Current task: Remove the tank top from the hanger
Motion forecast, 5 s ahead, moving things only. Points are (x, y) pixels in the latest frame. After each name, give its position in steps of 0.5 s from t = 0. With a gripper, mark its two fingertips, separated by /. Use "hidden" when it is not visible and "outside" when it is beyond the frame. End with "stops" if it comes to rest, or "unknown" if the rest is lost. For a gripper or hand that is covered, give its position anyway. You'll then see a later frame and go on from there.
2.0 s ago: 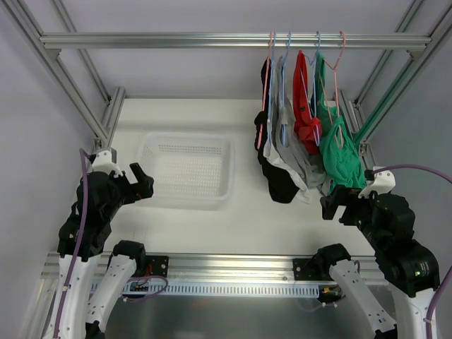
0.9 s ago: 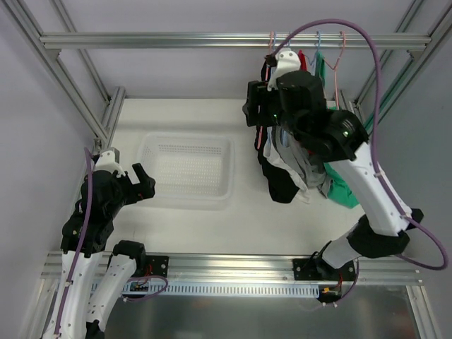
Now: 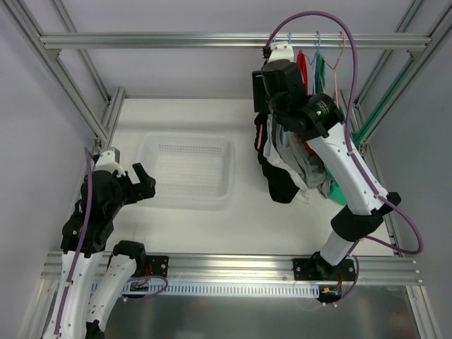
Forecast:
black tank top: (276, 152) (276, 152) (275, 151) (270, 149) (259, 141) (261, 158) (286, 192) (291, 199) (291, 199) (290, 203) (280, 212)
pink wire hanger: (266, 92) (266, 92) (265, 91) (260, 88) (257, 86) (275, 140) (308, 185) (316, 193) (318, 194) (331, 206) (294, 131)
robot's left gripper: (128, 184)/(154, 179) (128, 184)/(154, 179) (129, 184)/(155, 179) (130, 184)/(156, 179) (130, 184)/(156, 179) (145, 177)/(168, 178) (239, 150)/(260, 171) (265, 145)/(282, 160) (276, 152)/(276, 152) (233, 143)/(234, 143) (261, 216)/(262, 217)
robot's right gripper: (260, 96)/(277, 94) (250, 97)/(266, 94) (256, 96)/(268, 94) (260, 91)/(260, 91) (253, 81)/(253, 81) (273, 143)/(273, 143) (317, 200)/(317, 200) (326, 209)/(326, 209) (324, 206)/(324, 206) (337, 230)/(337, 230) (296, 155)/(296, 155)

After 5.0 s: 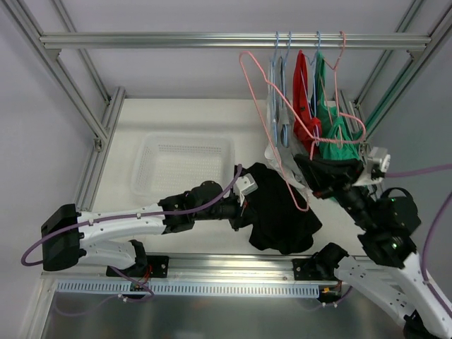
black tank top: (280, 212) (278, 216) (278, 216) (278, 216) (278, 216) (278, 216) (274, 211) (253, 183) (202, 149) (178, 160) (190, 162)
pink wire hanger: (294, 130) (305, 117) (263, 92) (259, 85) (253, 87) (252, 88) stops
robot's left gripper: (261, 216)/(262, 217) (236, 192)/(252, 207) (205, 181)/(226, 198) (204, 190)/(226, 205) (223, 193)/(245, 209) (266, 204)/(286, 221) (277, 217)/(277, 218) (259, 159)/(260, 160) (194, 113)/(196, 113) (180, 139)/(181, 139) (211, 153)/(212, 154)
robot's right gripper: (296, 155)/(296, 155) (305, 137)/(305, 137) (263, 104)/(263, 104) (258, 85)/(258, 85) (246, 102)/(273, 99) (338, 169)/(366, 159) (337, 196)/(364, 184) (341, 193)/(370, 183) (338, 187)/(367, 178) (295, 151)/(324, 142) (268, 128)/(295, 120)

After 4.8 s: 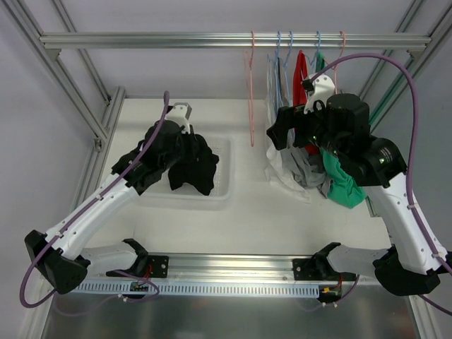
black tank top: (192, 162) (186, 162) (184, 167) (184, 172) stops
white tank top: (281, 150) (281, 150) (281, 150) (280, 149) (278, 149) (278, 151) (282, 163) (296, 199) (302, 215) (302, 215) (299, 211)
blue wire hanger: (276, 90) (276, 90) (276, 90) (275, 90) (273, 91) (284, 105) (306, 141) (333, 181) (346, 199) (346, 199) (346, 212)
robot's left gripper: (200, 146)/(201, 146) (191, 139)/(192, 139) (167, 148)/(192, 140) (163, 153)/(188, 151) (168, 162)/(192, 161) (179, 167)/(203, 171) (232, 148)/(252, 170) (288, 144)/(303, 161) (301, 149)/(305, 154) (302, 153)/(303, 154) (288, 144)/(288, 145)
robot's right gripper: (268, 131)/(296, 122) (266, 127)/(292, 118) (272, 113)/(296, 106) (266, 96)/(277, 93) (272, 95)/(272, 95) (282, 91)/(282, 91) (312, 156)/(312, 156) (351, 206)/(351, 206) (353, 209)/(353, 209) (350, 209)/(350, 209) (347, 212)/(347, 212)

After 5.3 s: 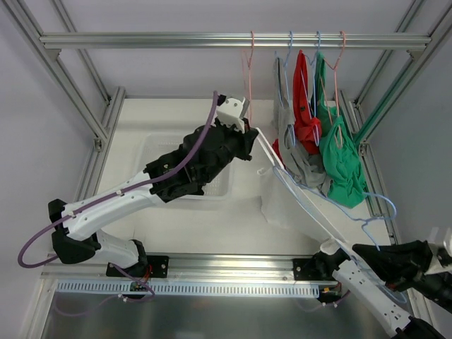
pink wire hanger: (249, 88) (248, 88) (248, 88) (251, 88) (250, 88) (249, 88) (249, 88) (248, 88) (242, 85) (240, 84) (248, 88)
white tank top: (295, 205) (288, 224) (282, 222) (282, 222) (282, 222) (282, 222) (282, 222) (278, 220) (242, 189) (204, 162) (200, 176)
blue wire hanger: (346, 227) (337, 144) (347, 121) (297, 134) (273, 96) (266, 87) (259, 88) (261, 88) (257, 88) stops
robot's left gripper: (258, 130)/(258, 130) (277, 199)/(278, 200) (269, 211)/(271, 215) (244, 186)/(261, 208) (224, 185)/(242, 205) (232, 195)/(251, 215) (263, 208)/(282, 227) (277, 223)/(278, 223) (232, 158)/(233, 158) (189, 145)/(190, 145) (182, 158)/(207, 159)
robot's right gripper: (355, 244)/(355, 244) (313, 142)/(313, 142) (333, 148)/(333, 148) (294, 139)/(294, 139) (264, 88)/(264, 88) (257, 100)/(267, 99) (309, 141)/(338, 133) (328, 189)/(355, 177) (329, 187)/(357, 177) (319, 175)/(347, 165) (290, 135)/(320, 129)

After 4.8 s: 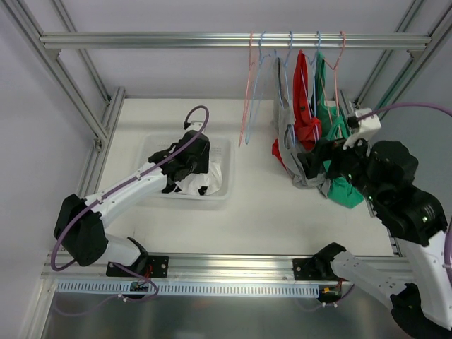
gray tank top: (298, 145) (298, 145) (298, 145) (295, 139) (295, 154) (311, 186) (317, 199) (312, 201) (304, 209) (296, 216) (295, 218)
blue wire hanger: (287, 90) (287, 90) (290, 89) (297, 84) (313, 127) (340, 179) (348, 196) (342, 180) (339, 140) (346, 130) (313, 118)
robot's left gripper: (194, 162)/(205, 163) (163, 151)/(189, 151) (167, 168)/(192, 171) (172, 172)/(196, 176) (199, 157)/(221, 171) (282, 137)/(301, 156) (310, 154)/(310, 154) (273, 143)/(274, 143) (288, 187)/(288, 188) (259, 213)/(264, 221) (231, 193)/(249, 212)
robot's right gripper: (299, 153)/(328, 146) (287, 104)/(307, 101) (285, 90)/(287, 90) (292, 79)/(292, 79) (304, 121)/(304, 121) (343, 191)/(343, 191) (345, 201)/(345, 201) (345, 216)/(345, 216) (340, 183)/(340, 183) (342, 144)/(342, 144) (307, 118)/(307, 118)

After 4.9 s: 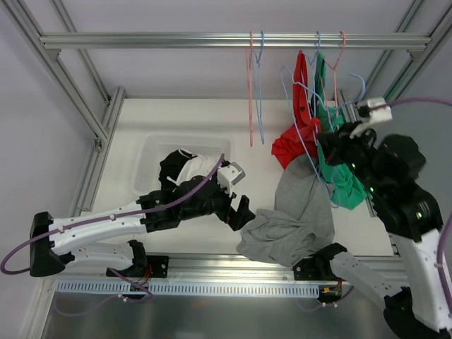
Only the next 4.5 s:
gray tank top: (295, 218) (295, 218) (295, 218) (295, 218) (295, 218) (286, 215) (226, 190) (204, 151) (178, 159) (179, 164)
blue wire hanger: (321, 131) (291, 84) (275, 88) (272, 88) stops
robot's left gripper: (237, 195)/(255, 215) (223, 201)/(241, 220) (223, 205)/(242, 222) (241, 211)/(260, 229) (279, 213)/(297, 231) (278, 218)/(279, 218) (227, 153)/(228, 153) (184, 116)/(185, 116) (161, 127)/(162, 127) (160, 162)/(160, 161)
robot's right gripper: (318, 133)/(318, 133) (286, 79)/(286, 79) (270, 90)/(270, 90) (274, 108)/(303, 102) (335, 167)/(367, 157) (335, 196)/(363, 178) (336, 193)/(365, 177) (332, 188)/(360, 172) (323, 185)/(349, 169) (307, 162)/(335, 150)

